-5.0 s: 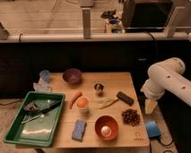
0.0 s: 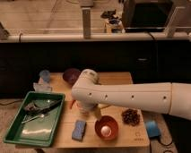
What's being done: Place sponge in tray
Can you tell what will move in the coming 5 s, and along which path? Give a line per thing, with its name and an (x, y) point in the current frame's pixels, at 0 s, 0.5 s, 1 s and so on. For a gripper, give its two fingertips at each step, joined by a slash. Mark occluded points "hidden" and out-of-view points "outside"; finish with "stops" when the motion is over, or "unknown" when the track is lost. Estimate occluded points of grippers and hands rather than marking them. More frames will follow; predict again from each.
robot's right gripper: (98, 118)/(80, 105) (96, 121)/(78, 108) (94, 124)/(76, 111) (92, 126)/(74, 114) (91, 129)/(73, 118) (90, 131)/(72, 120) (90, 132)/(73, 121) (90, 133)/(73, 121) (88, 132)/(74, 123) (86, 132)/(76, 125) (82, 129)/(80, 127)

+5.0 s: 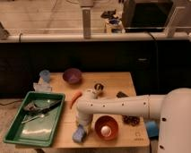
blue sponge: (79, 134) (79, 131) (79, 128) (79, 125) (80, 122) (80, 120) (80, 117) (80, 114) (80, 111) (80, 108) (80, 105)
robot's right gripper: (82, 129)/(80, 127) (81, 127)/(80, 126) (80, 125)/(79, 124) (79, 123)/(78, 122) (76, 120)/(75, 119) (77, 119)/(75, 117) (78, 115)/(77, 114) (80, 112)/(79, 111) (81, 109)/(80, 108) (82, 106)/(80, 105) (82, 102)/(81, 102)

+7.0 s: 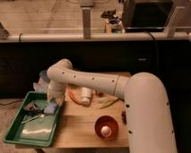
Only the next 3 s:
blue sponge: (51, 107) (44, 115) (40, 120) (39, 122) (40, 120) (50, 120) (52, 120)
robot's right gripper: (53, 103)/(52, 103) (46, 110)/(44, 110) (42, 116)/(39, 115) (47, 121)/(32, 116) (50, 119)/(29, 112) (50, 115)/(28, 107) (49, 114)/(27, 106)

